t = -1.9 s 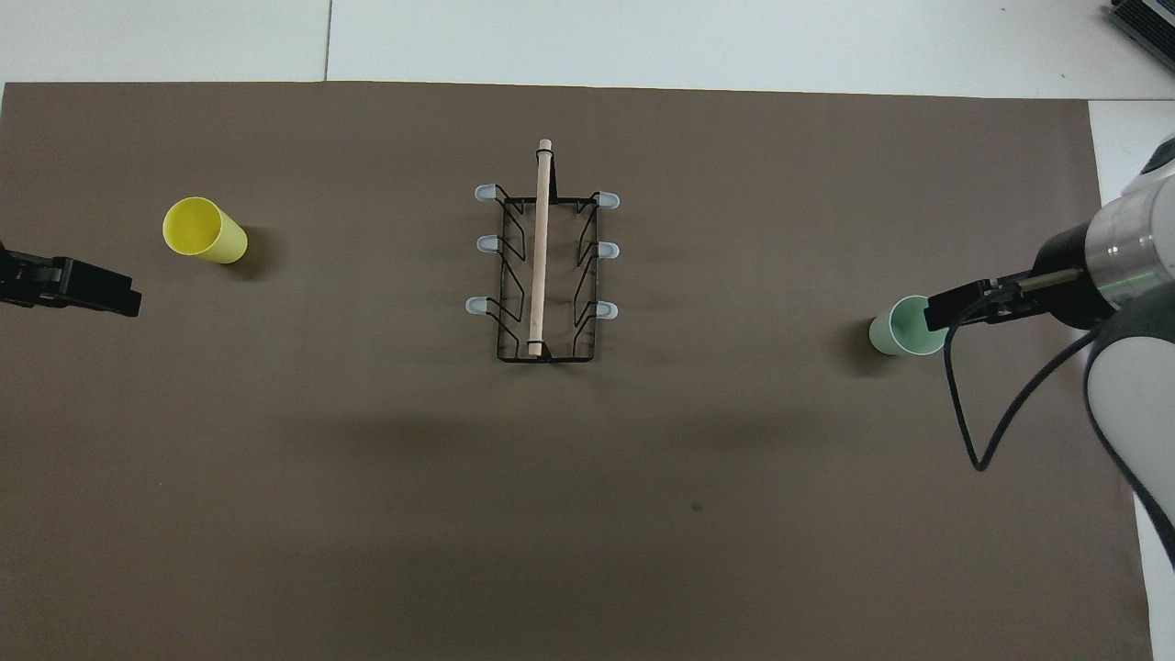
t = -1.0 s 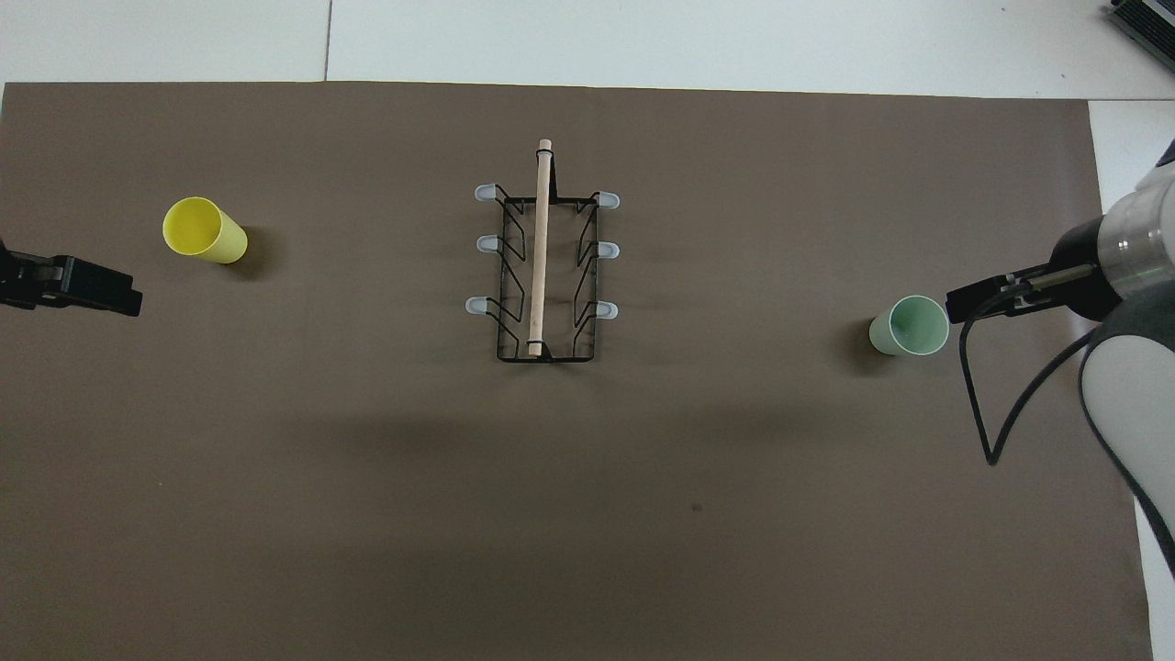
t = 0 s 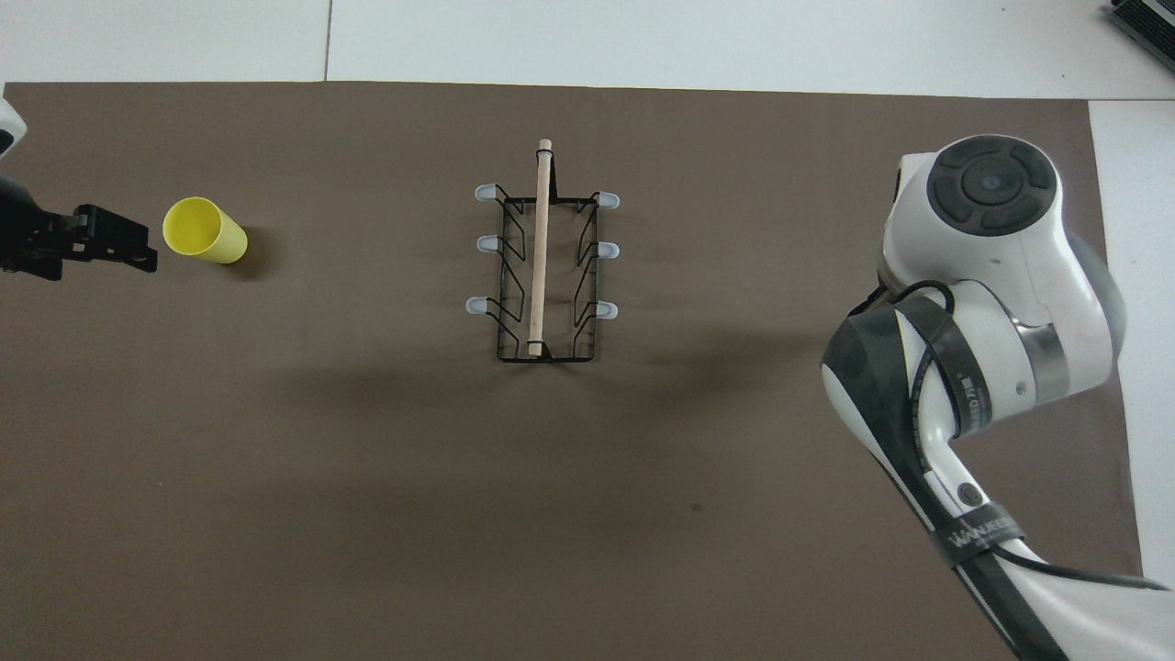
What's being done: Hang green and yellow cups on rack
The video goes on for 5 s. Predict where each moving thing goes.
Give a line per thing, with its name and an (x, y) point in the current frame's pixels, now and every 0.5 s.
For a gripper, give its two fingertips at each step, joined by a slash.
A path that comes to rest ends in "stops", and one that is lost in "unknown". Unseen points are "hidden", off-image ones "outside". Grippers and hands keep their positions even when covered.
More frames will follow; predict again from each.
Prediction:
yellow cup: (206, 229) (206, 229) (206, 229) (206, 229) (206, 229) (206, 229) (206, 229) (208, 224) (215, 218) (230, 201) (223, 165)
robot's left gripper: (144, 265)/(54, 274) (141, 193)/(69, 232) (147, 162)/(112, 225) (130, 168)/(122, 234) (123, 173)/(133, 237) (146, 216)/(159, 275) (166, 215)/(192, 267) (195, 208)/(229, 255) (210, 203)/(243, 252) (231, 197)/(255, 237) (238, 143)/(254, 188)
robot's right gripper: (935, 270)/(870, 319) (934, 272)/(899, 340) (956, 279)/(935, 350) (904, 290)/(901, 358) (876, 278)/(881, 343) (860, 282)/(870, 345) (876, 294)/(890, 355) (882, 300)/(902, 359) (892, 299)/(914, 357) (900, 300)/(920, 351) (903, 302)/(921, 343)

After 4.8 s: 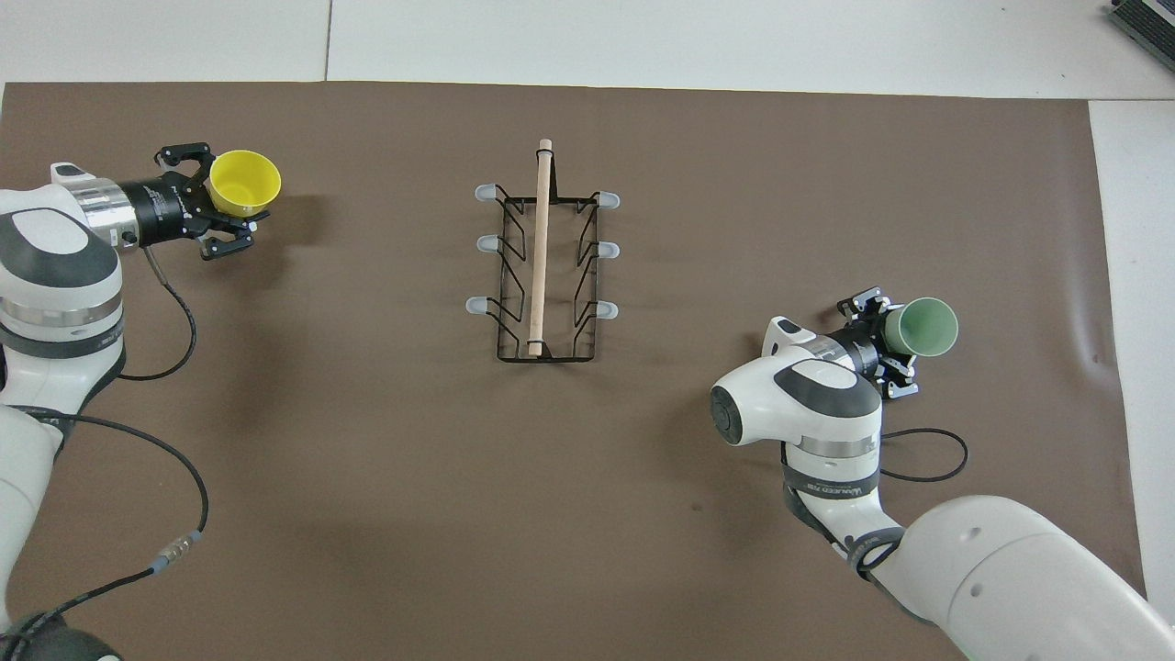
yellow cup: (242, 185) (202, 143) (165, 105) (139, 92) (148, 131) (225, 192) (355, 233) (425, 250) (464, 285) (494, 319) (490, 310)
pale green cup: (920, 329) (924, 313) (928, 299) (925, 288) (913, 283) hidden (808, 203) (730, 141) (698, 121) (765, 133) (805, 144)
robot's left gripper: (243, 172)/(263, 212) (217, 130)/(231, 177) (154, 75)/(175, 129) (130, 50)/(151, 111) (140, 70)/(144, 128) (242, 133)/(227, 173) (370, 181)/(338, 205) (445, 203)/(408, 219) (482, 242)/(444, 254) (496, 254)/(443, 268) (520, 245)/(463, 261)
robot's right gripper: (903, 303)/(920, 345) (904, 296)/(924, 337) (910, 275)/(931, 317) (899, 267)/(907, 313) (891, 255)/(880, 302) (870, 218)/(843, 265) (813, 163)/(774, 208) (745, 89)/(688, 128) (711, 79)/(647, 114) (765, 89)/(714, 135) (798, 104)/(757, 159)

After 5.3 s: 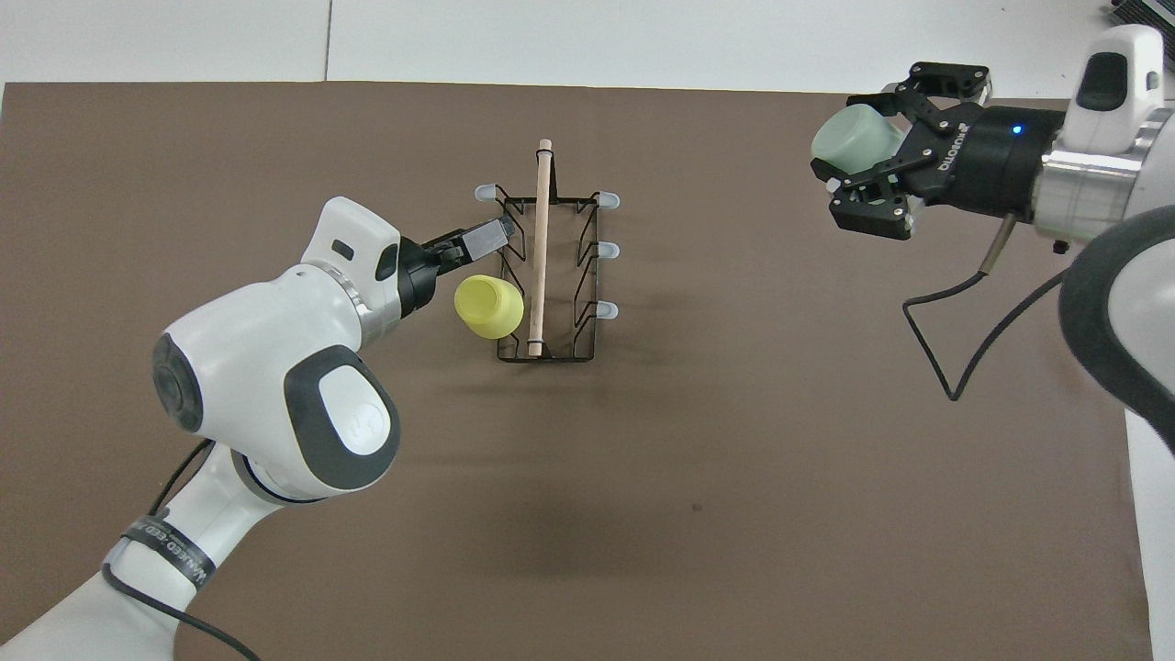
pale green cup: (857, 149) (924, 155) (950, 167) (945, 160) (914, 160) (826, 185) (733, 231) (666, 268) (640, 278) (648, 266) (651, 251)
robot's left gripper: (499, 217)/(446, 238) (427, 199)/(371, 215) (302, 213)/(225, 205) (181, 223)/(93, 216) (131, 265)/(33, 250) (143, 294)/(44, 276) (144, 300)/(46, 284) (145, 307)/(45, 289) stops
robot's right gripper: (849, 107)/(812, 166) (905, 114)/(873, 175) (925, 112)/(897, 175) (918, 107)/(893, 169) (915, 82)/(896, 140) (822, 114)/(801, 172) (730, 174)/(705, 229) (668, 219)/(639, 269) (628, 239)/(600, 284) (636, 231)/(606, 276) (649, 204)/(616, 250)

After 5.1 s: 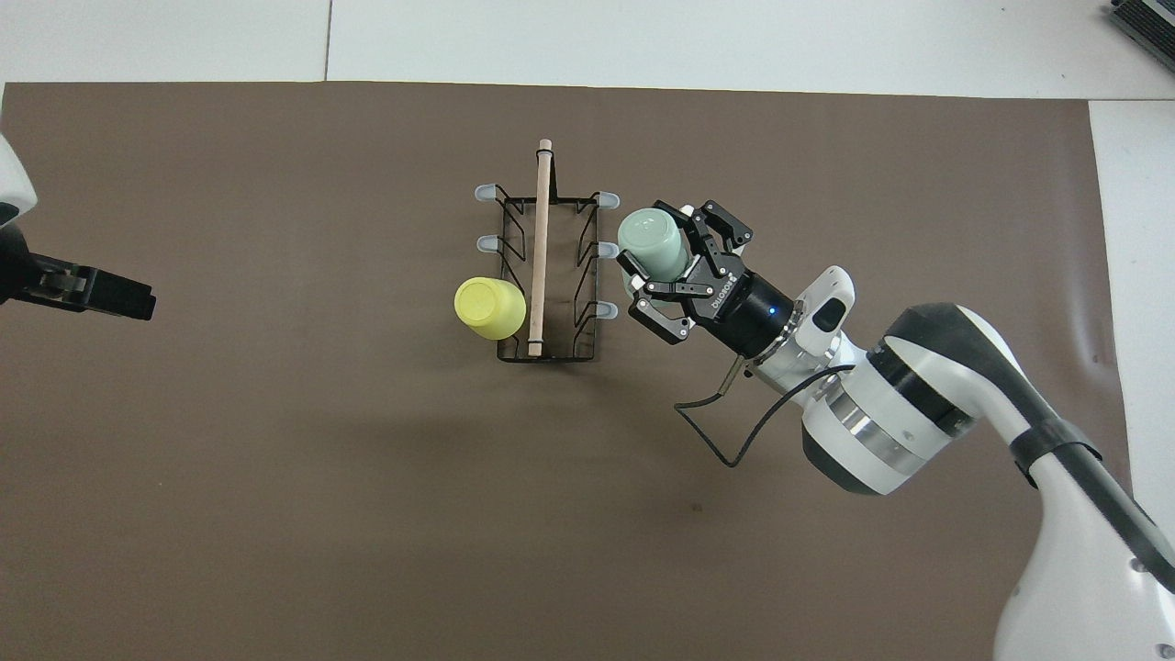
pale green cup: (652, 248) (616, 259) (597, 266) (588, 274) (587, 290) (595, 301) (597, 309) stops
robot's right gripper: (646, 206)/(613, 251) (612, 217)/(579, 261) (594, 224)/(562, 266) (578, 236)/(547, 278) (584, 251)/(554, 293) (591, 265)/(562, 308) (593, 271)/(565, 313) (601, 271)/(572, 313) (612, 266)/(574, 322) (614, 266)/(574, 324) (634, 250)/(591, 306)

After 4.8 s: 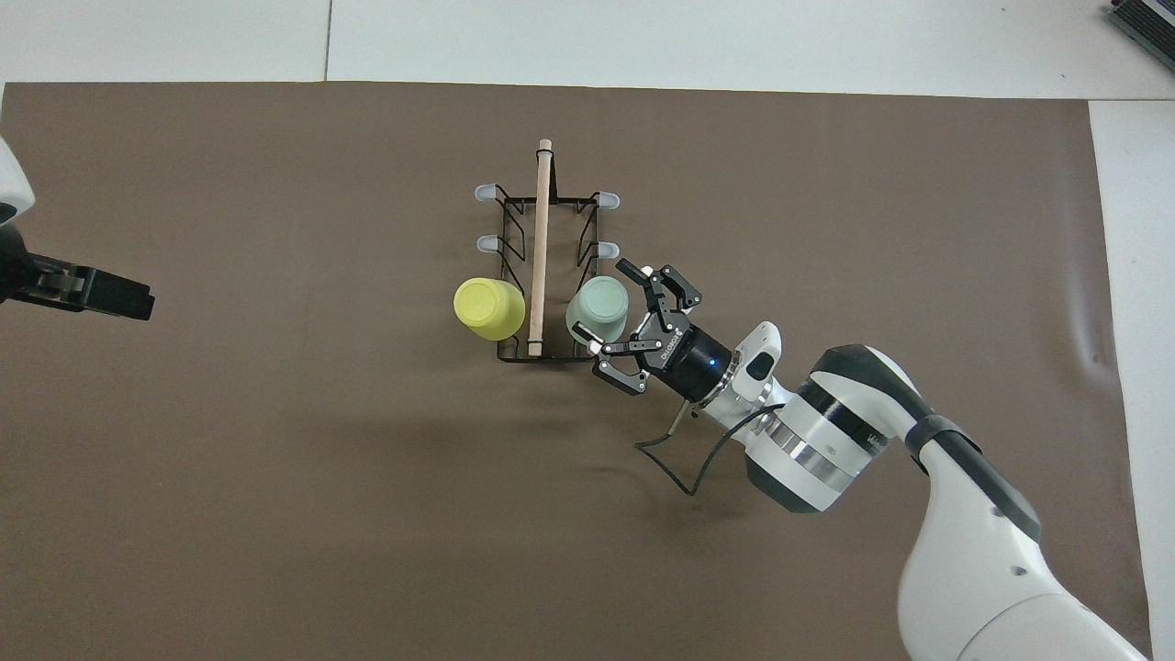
robot's right gripper: (617, 263)/(577, 321) (652, 234)/(605, 291) (710, 200)/(662, 267) (770, 209)/(740, 287) (830, 260)/(813, 337) (902, 306)/(865, 364) (974, 294)/(902, 303) (1070, 279)/(980, 295) (1089, 258)/(993, 267) (1082, 260)/(986, 266) (1076, 261)/(981, 267)

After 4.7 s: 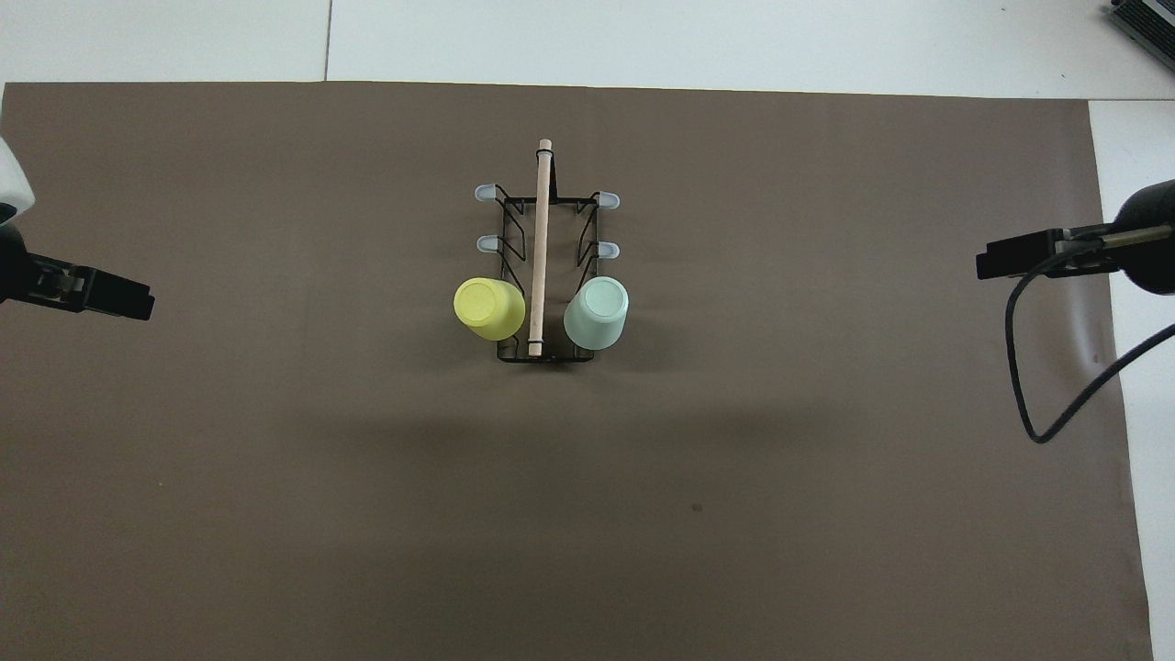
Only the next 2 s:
robot's left gripper: (137, 309)/(37, 292) (139, 309)/(39, 293) (147, 318)/(47, 299) (116, 313)/(11, 296) (108, 311)/(3, 296)

